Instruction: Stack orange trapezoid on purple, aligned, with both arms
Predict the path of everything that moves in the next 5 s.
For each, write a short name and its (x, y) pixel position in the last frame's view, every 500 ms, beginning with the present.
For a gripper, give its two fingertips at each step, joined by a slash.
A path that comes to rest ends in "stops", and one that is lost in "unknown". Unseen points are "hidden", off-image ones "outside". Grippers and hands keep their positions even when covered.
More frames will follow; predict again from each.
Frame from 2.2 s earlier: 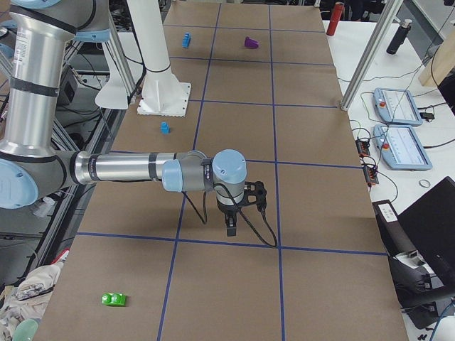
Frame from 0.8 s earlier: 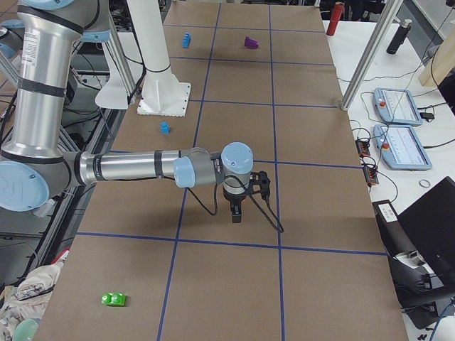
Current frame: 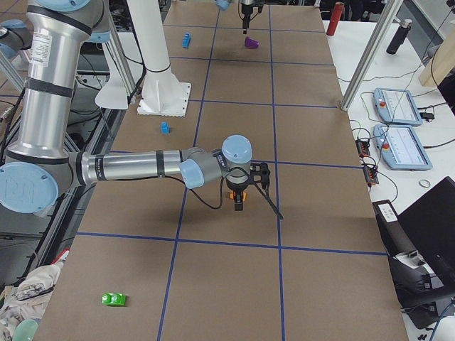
purple trapezoid block: (251, 43) (251, 44) (252, 44) (254, 46) (255, 55) (255, 67) (248, 89) (245, 97) stops
robot's left gripper: (246, 29)/(243, 35) (246, 38)/(244, 45) (247, 42)/(246, 47) (249, 45)/(248, 47) (252, 55)/(251, 57) (248, 71)/(248, 74) (241, 90)/(241, 93) (240, 97)/(239, 101) stops

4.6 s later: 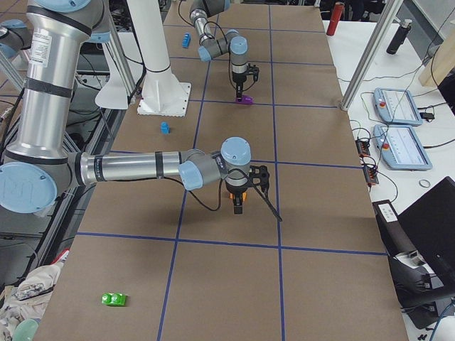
orange trapezoid block: (237, 195) (237, 195) (237, 195) (237, 195) (237, 195) (237, 195) (237, 195) (239, 192) (242, 187) (245, 181) (252, 154)
robot's left gripper: (239, 98)/(238, 102) (238, 99)/(237, 103) (238, 96)/(237, 104) (239, 79)/(237, 87) (237, 44)/(232, 51) (243, 25)/(236, 31) stops
robot's right gripper: (237, 189)/(238, 210) (237, 189)/(238, 210) (237, 189)/(238, 210) (236, 186)/(238, 207) (236, 181)/(236, 200) (238, 180)/(237, 198) (240, 183)/(239, 200) (238, 187)/(237, 201) (238, 189)/(237, 199) (244, 179)/(244, 185) (253, 152)/(254, 158)

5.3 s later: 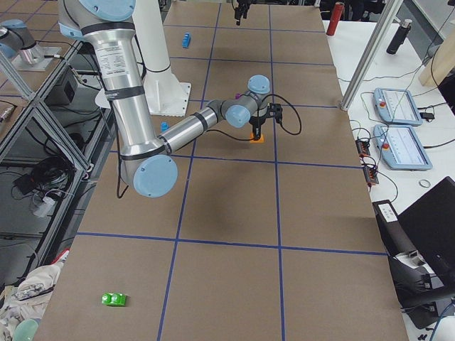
orange trapezoid block: (256, 138) (250, 116) (244, 96) (242, 95) stops
robot's left gripper: (243, 21)/(237, 27) (245, 13)/(238, 19) (245, 13)/(238, 19) (245, 14)/(239, 20) (245, 15)/(239, 20) (245, 15)/(239, 21) (246, 15)/(239, 21) (246, 15)/(239, 21) (246, 15)/(239, 21) (245, 14)/(240, 20) (249, 0)/(246, 7)
robot's right gripper: (255, 135)/(256, 141) (246, 107)/(246, 112) (243, 93)/(242, 98) (241, 92)/(240, 96) (240, 91)/(239, 95) (241, 92)/(240, 96) (241, 92)/(240, 96) (239, 94)/(238, 98) (238, 96)/(237, 100) (245, 87)/(243, 97) (259, 82)/(257, 93)

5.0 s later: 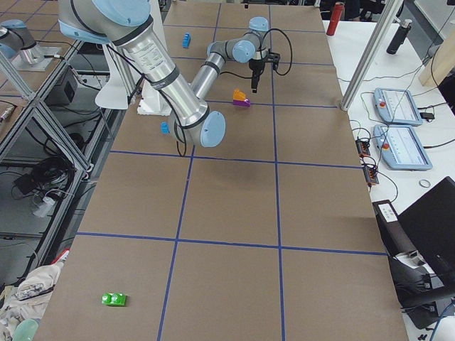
robot's left gripper: (249, 0)/(246, 7) outside outside stops
robot's right gripper: (259, 82)/(257, 93) (268, 103)/(269, 117) (269, 154)/(276, 172) (258, 209)/(265, 234) (241, 228)/(245, 256) (245, 228)/(248, 255) (250, 220)/(254, 246) (252, 216)/(256, 242) (252, 215)/(256, 240) (251, 211)/(255, 236) (250, 209)/(253, 235)

